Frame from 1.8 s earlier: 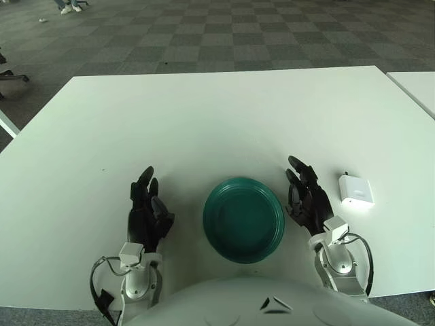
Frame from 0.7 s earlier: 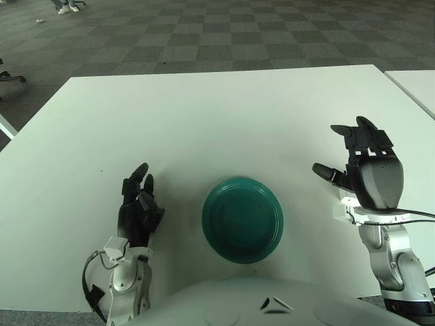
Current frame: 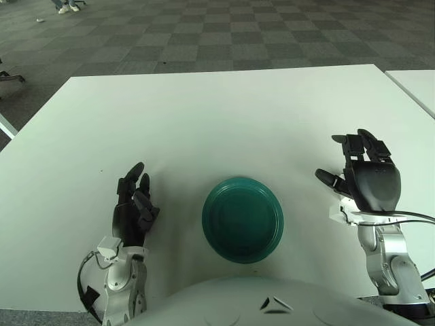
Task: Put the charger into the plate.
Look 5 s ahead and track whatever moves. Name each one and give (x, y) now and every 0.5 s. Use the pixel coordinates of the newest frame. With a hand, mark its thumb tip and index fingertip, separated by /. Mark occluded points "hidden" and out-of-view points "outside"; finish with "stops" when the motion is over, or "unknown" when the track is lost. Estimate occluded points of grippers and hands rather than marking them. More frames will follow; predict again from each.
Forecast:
white charger: (356, 190) (356, 190) (356, 190) (361, 186) (364, 181) (366, 179) (366, 179) (366, 183) (366, 185) (365, 185) (368, 188)
right robot hand: (316, 172)/(332, 137) (317, 180)/(331, 148) (326, 186)/(342, 153) (336, 191)/(355, 156) (343, 191)/(361, 158) (343, 187)/(360, 157) (338, 188)/(352, 160) (332, 189)/(344, 173) (329, 189)/(340, 179) (329, 188)/(339, 179) (332, 188)/(344, 175)

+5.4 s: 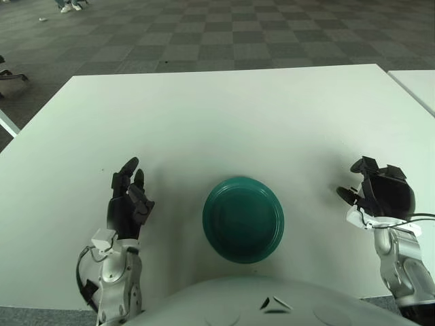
left robot hand: (130, 185)/(137, 158) (131, 184)/(137, 157) (132, 183)/(138, 156) (130, 181)/(138, 154) (127, 180)/(136, 152) (124, 178)/(136, 150) (123, 178)/(136, 149) (122, 179)/(135, 149) stops
right robot hand: (337, 189)/(351, 170) (343, 189)/(363, 156) (347, 188)/(372, 144) (354, 190)/(378, 146) (362, 195)/(387, 151) (365, 203)/(390, 160) (361, 209)/(384, 167) (354, 213)/(374, 172) (348, 208)/(368, 171) (347, 203)/(367, 170) (349, 202)/(367, 172)

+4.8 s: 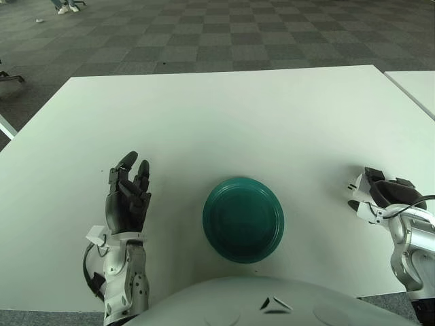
white charger: (369, 191) (372, 192) (377, 192) (379, 194) (377, 193) (366, 179) (316, 165) (256, 152) (257, 177) (258, 201) (259, 214)
left robot hand: (120, 181)/(135, 152) (120, 181)/(135, 152) (118, 183)/(134, 155) (119, 183)/(135, 154) (118, 183)/(134, 154) (118, 181)/(133, 152) (123, 182)/(138, 153) (130, 184)/(144, 154) (143, 185)/(155, 154) (157, 187)/(166, 155) (166, 192)/(173, 161)
right robot hand: (349, 202)/(366, 171) (350, 202)/(367, 173) (357, 200)/(373, 177) (360, 202)/(374, 178) (358, 201)/(373, 177) (343, 191)/(356, 161) (300, 183)/(303, 148) (250, 177)/(241, 136) (256, 200)/(240, 161) (261, 223)/(240, 186) (266, 235)/(241, 196)

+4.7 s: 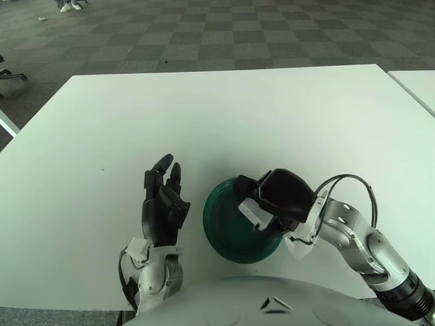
left robot hand: (162, 187)/(171, 155) (168, 195)/(174, 165) (172, 197)/(177, 169) (176, 197)/(180, 167) (178, 196)/(182, 167) (177, 198)/(182, 168) (175, 201)/(181, 172) (173, 205)/(179, 175) (172, 208)/(179, 177) (171, 210)/(178, 179) (171, 212)/(177, 180)
right robot hand: (263, 232)/(239, 196) (267, 237)/(242, 197) (266, 233)/(238, 187) (260, 223)/(230, 169) (262, 189)/(242, 140) (274, 164)/(263, 125) (294, 174)/(280, 142) (313, 184)/(296, 159) (314, 187)/(298, 160) (314, 190)/(300, 161) (309, 191)/(299, 160)

